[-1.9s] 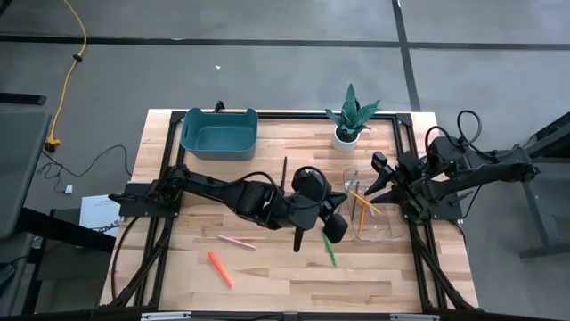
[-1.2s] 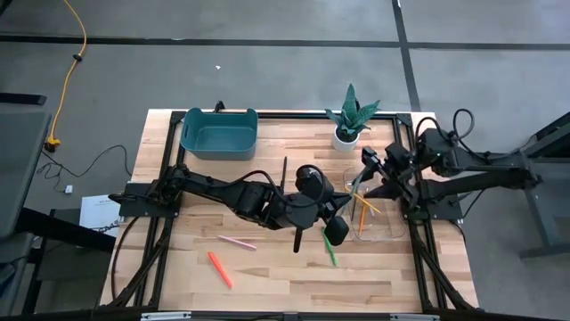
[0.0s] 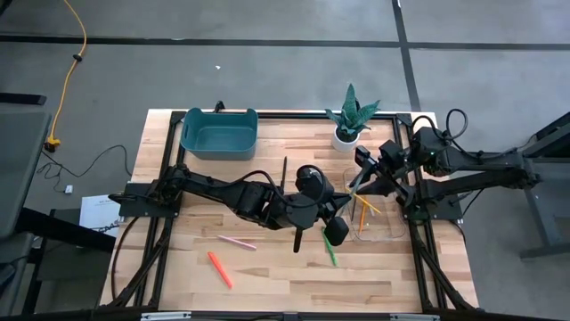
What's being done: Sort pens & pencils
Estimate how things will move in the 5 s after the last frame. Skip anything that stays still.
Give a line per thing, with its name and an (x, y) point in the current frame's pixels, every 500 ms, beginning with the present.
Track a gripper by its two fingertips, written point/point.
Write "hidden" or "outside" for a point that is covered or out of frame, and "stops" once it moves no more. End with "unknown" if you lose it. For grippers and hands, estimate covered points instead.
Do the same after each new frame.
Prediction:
light teal mechanical pencil: (351, 195) (350, 195) (350, 195) (351, 192) (363, 184) (369, 198) (365, 203) (364, 206) stops
robot's left gripper: (350, 197)/(350, 197) (350, 196)/(350, 197) (346, 193)/(352, 201) (336, 193)/(344, 204) (329, 197)/(335, 208) (324, 207)/(329, 218) (292, 201)/(295, 212) (253, 202)/(256, 213) (247, 228)/(250, 239) (291, 237)/(290, 251) (258, 225)/(256, 233)
robot's right gripper: (355, 192)/(349, 186) (352, 189)/(351, 188) (352, 188)/(351, 188) (350, 179)/(350, 179) (364, 176)/(364, 176) (365, 186)/(365, 186) (363, 191)/(365, 189) (358, 187)/(359, 185) (345, 190)/(343, 187) (331, 190)/(327, 185) (317, 176)/(315, 171)

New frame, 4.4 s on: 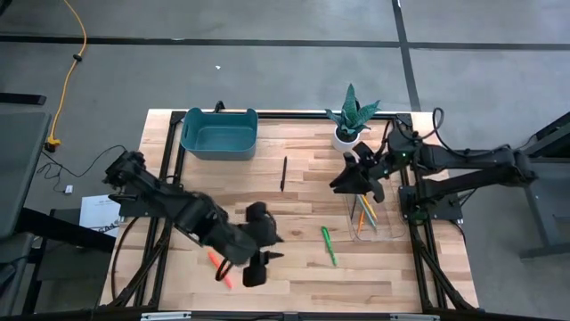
robot's left gripper: (284, 243)/(284, 255) (266, 221)/(263, 233) (219, 210)/(219, 210) (203, 191)/(201, 196) (212, 178)/(212, 183) (210, 185)/(210, 190) (207, 196)/(206, 201) (208, 196)/(206, 202) (207, 199)/(205, 204) stops
robot's right gripper: (333, 191)/(329, 187) (321, 181)/(318, 176) (296, 177)/(296, 173) (266, 174)/(270, 171) (278, 173)/(284, 172) (278, 176)/(284, 176) (299, 223)/(306, 222) (321, 246)/(328, 246) (325, 253)/(332, 253) stops

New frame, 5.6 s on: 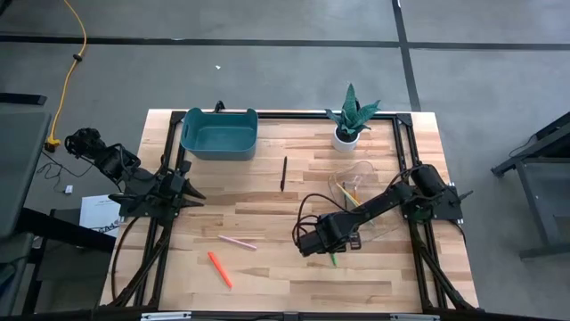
robot's right gripper: (325, 249)/(332, 249) (318, 232)/(325, 232) (286, 206)/(291, 205) (287, 203)/(287, 203) (299, 204)/(299, 204) (310, 194)/(310, 194) (320, 187)/(320, 187) (326, 187)/(326, 187) (333, 183)/(333, 183) (339, 180)/(339, 180) (315, 187)/(315, 187)

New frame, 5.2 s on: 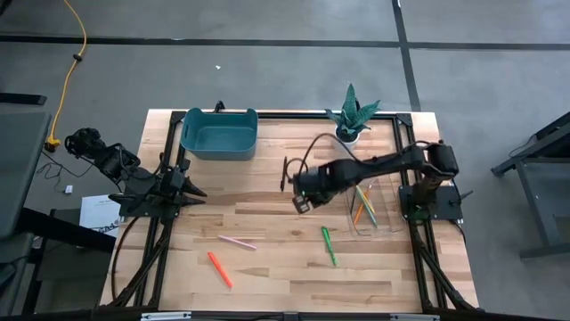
light teal mechanical pencil: (365, 205) (365, 205) (365, 205) (364, 203) (364, 202) (364, 202) (365, 197) (366, 191) stops
clear plastic tray: (373, 197) (373, 197) (373, 197) (371, 196) (370, 196) (370, 195) (371, 189) (372, 182) stops
yellow pencil: (362, 193) (362, 193) (362, 193) (361, 193) (361, 193) (361, 193) (362, 188) (363, 181) stops
orange mechanical pencil: (362, 205) (362, 205) (362, 205) (362, 204) (362, 203) (362, 203) (362, 198) (362, 192) stops
dark gray mechanical pencil: (354, 196) (354, 196) (354, 196) (354, 196) (354, 196) (354, 195) (354, 189) (355, 182) stops
robot's right gripper: (313, 201)/(313, 201) (307, 237)/(307, 237) (319, 263)/(319, 263) (361, 261)/(361, 261) (358, 257)/(358, 257) (366, 249)/(366, 249) (369, 235)/(369, 235) (370, 223)/(370, 223) (342, 236)/(342, 236) (324, 239)/(328, 239) (324, 251)/(328, 250)

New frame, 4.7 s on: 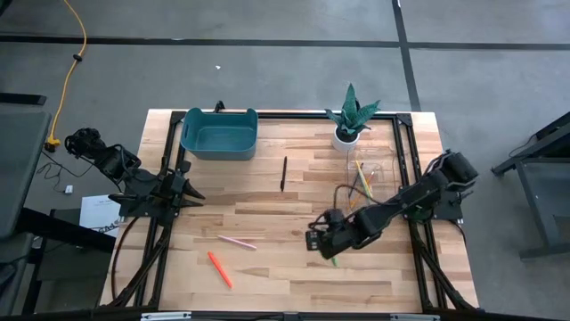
robot's right gripper: (318, 245)/(322, 244) (326, 255)/(331, 255) (330, 251)/(335, 251) (329, 247)/(334, 247) (331, 255)/(335, 254) (329, 254)/(333, 254) (330, 251)/(334, 251) (326, 248)/(330, 248) stops

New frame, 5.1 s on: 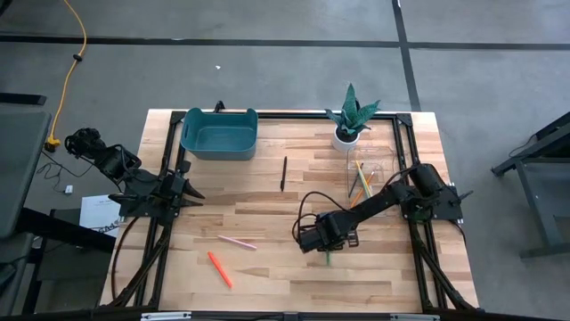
green pen: (327, 245) (326, 246) (299, 235) (271, 214) (246, 190) (237, 184) (233, 181) (229, 179) (214, 192) (196, 210) (187, 212)
robot's left gripper: (205, 200)/(203, 206) (205, 200)/(204, 205) (208, 197)/(206, 203) (210, 194)/(209, 199) (211, 182)/(210, 187) (211, 175)/(210, 179) (212, 165)/(212, 169) (221, 160)/(220, 164) (232, 167)/(231, 171) (223, 163)/(221, 167) (223, 164)/(222, 169)
robot's right gripper: (324, 249)/(329, 248) (325, 248)/(325, 248) (299, 239)/(299, 239) (265, 217)/(266, 216) (243, 193)/(243, 193) (231, 188)/(232, 187) (228, 176)/(228, 176) stops

